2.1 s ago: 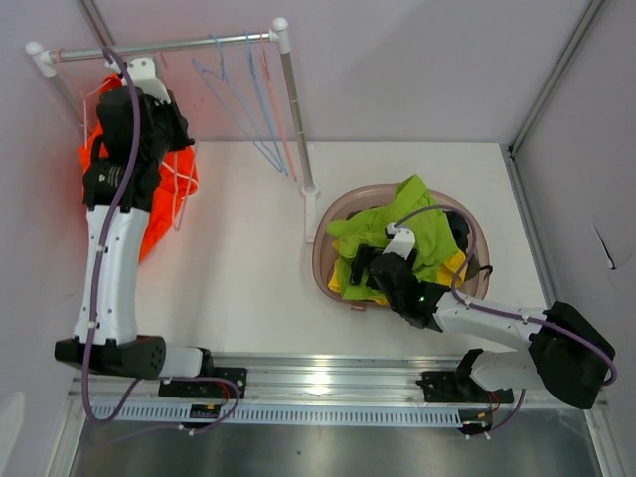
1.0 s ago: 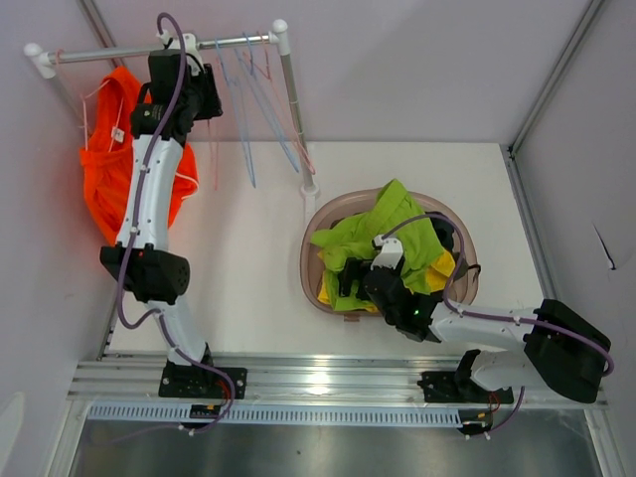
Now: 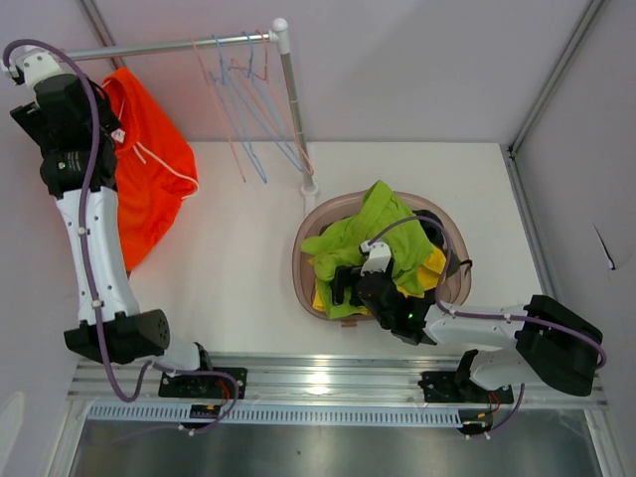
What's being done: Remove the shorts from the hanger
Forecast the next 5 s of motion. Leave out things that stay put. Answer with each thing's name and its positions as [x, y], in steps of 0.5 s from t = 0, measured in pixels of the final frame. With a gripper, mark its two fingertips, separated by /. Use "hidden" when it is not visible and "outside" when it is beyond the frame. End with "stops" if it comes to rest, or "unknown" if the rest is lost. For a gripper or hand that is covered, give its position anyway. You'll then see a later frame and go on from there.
orange shorts: [137, 169] [138, 168] [139, 166] [146, 160] [159, 161] [199, 224] [197, 221] [197, 212] [201, 220] [220, 240] [243, 239]
pink wire hanger: [91, 117] [90, 116] [90, 115] [98, 98] [108, 89] [150, 139] [152, 142] [153, 138] [155, 152] [165, 163] [182, 209]
pink wire hanger: [219, 113] [219, 112] [219, 111] [220, 111] [219, 111] [209, 115] [215, 113] [210, 115] [202, 116] [215, 115] [212, 109]
translucent brown basket: [382, 256] [379, 256] [377, 256] [376, 257] [375, 259] [370, 266] stops
lime green shorts: [369, 250] [365, 251] [363, 251] [362, 253] [362, 254] [354, 256] stops
robot's left gripper: [54, 137]/[91, 116] [59, 139]/[81, 124] [86, 137]/[99, 128] [111, 121]/[111, 121] [128, 95]/[128, 95] [158, 140]/[158, 140] [165, 142]/[165, 142] [164, 146]/[164, 146] [164, 156]/[164, 156] [170, 155]/[170, 155] [191, 207]/[192, 207]
robot's right gripper: [331, 283]/[363, 277] [326, 283]/[358, 277] [325, 283]/[357, 276] [325, 283]/[357, 277] [324, 286]/[356, 279] [255, 288]/[293, 264] [171, 275]/[211, 245] [181, 260]/[215, 239] [215, 303]/[216, 302] [238, 326]/[239, 325] [249, 214]/[251, 213]

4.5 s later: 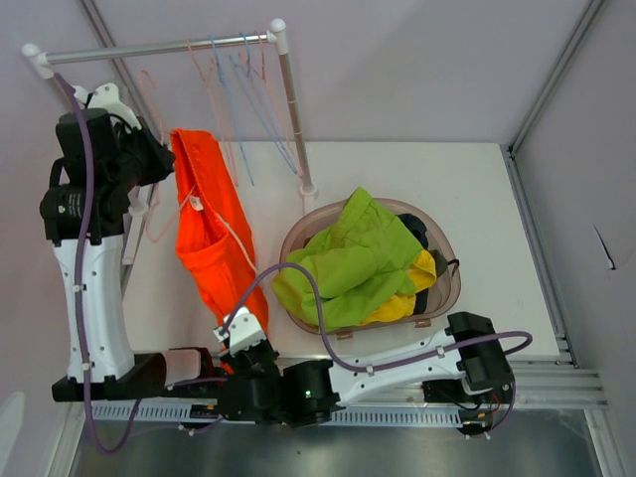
orange shorts: [219, 241] [242, 239] [252, 245] [309, 191] [393, 212] [376, 246] [382, 248] [378, 257] stops
pink wire hanger: [164, 161] [182, 207] [179, 219] [172, 229] [175, 232] [175, 229] [165, 167] [184, 100] [196, 99] [208, 114] [203, 113]
translucent brown basket: [370, 266] [370, 266] [370, 266] [370, 266] [370, 266] [370, 266] [368, 263] [372, 279] stops
lime green shorts: [351, 260] [351, 260] [351, 261] [348, 265] [347, 268] [344, 269] [340, 264] [348, 286] stops
robot's left gripper: [170, 155]/[170, 155] [192, 207]/[192, 207] [172, 209]/[172, 209] [169, 222]/[169, 222] [172, 225]/[172, 225] [171, 222]/[171, 222] [166, 164]/[166, 164] [183, 98]/[183, 98] [192, 97]/[192, 97] [177, 109]/[208, 101] [135, 128]/[180, 117]
robot's right gripper: [238, 326]/[239, 325] [249, 213]/[251, 213] [252, 213]/[253, 213] [369, 99]/[371, 99] [403, 149]/[405, 149] [353, 247]/[354, 247] [321, 260]/[353, 260] [342, 289]/[371, 284] [339, 289]/[369, 283] [340, 289]/[369, 283] [334, 266]/[370, 258]

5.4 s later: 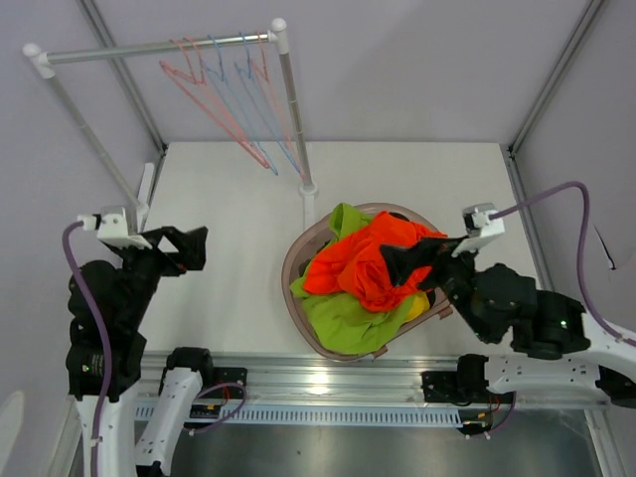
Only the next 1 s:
robot's left gripper: [163, 228]/[204, 226] [184, 258]/[220, 256] [189, 259]/[223, 257]
robot's right gripper: [382, 243]/[420, 236] [433, 266]/[466, 263] [440, 272]/[471, 269]

